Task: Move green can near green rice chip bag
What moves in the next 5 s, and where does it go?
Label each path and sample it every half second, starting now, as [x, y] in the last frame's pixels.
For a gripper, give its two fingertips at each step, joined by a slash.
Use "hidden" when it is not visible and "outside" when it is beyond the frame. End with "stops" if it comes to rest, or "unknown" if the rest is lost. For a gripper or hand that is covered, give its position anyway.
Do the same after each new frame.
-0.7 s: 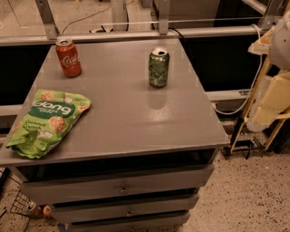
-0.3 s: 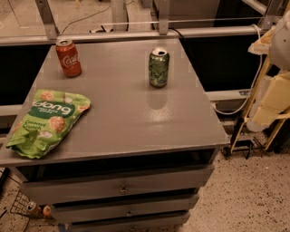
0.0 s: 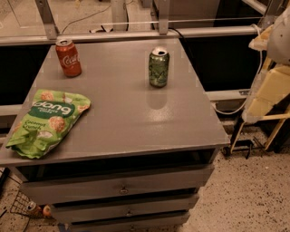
green soda can: [159, 67] [159, 67] [159, 67] [159, 67] [159, 67] [159, 67] [159, 67] [158, 67] [157, 68] [165, 65] [171, 64]
robot gripper: [248, 119]/[250, 45] [232, 98]/[248, 44] [214, 85]/[237, 42] [196, 76]/[220, 39] [182, 73]/[204, 38] [169, 74]/[188, 38] [157, 74]/[173, 39] [155, 71]/[166, 45] [153, 68]/[159, 51] [162, 65]/[167, 48] [168, 66]/[173, 48]

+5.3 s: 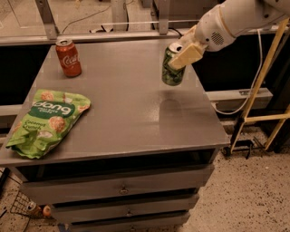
green soda can: [174, 64] [156, 77] [137, 91] [124, 97] [115, 101] [103, 106] [94, 110] [85, 113] [82, 114] stops
robot gripper: [172, 66]/[176, 47] [154, 80]/[155, 60] [136, 95]/[135, 73] [123, 100]/[120, 78] [114, 105]/[110, 82] [102, 111]/[96, 87] [93, 114]/[87, 90] [84, 117]/[78, 92] [81, 118]/[75, 93] [82, 120]/[74, 93] [84, 125]/[72, 91]

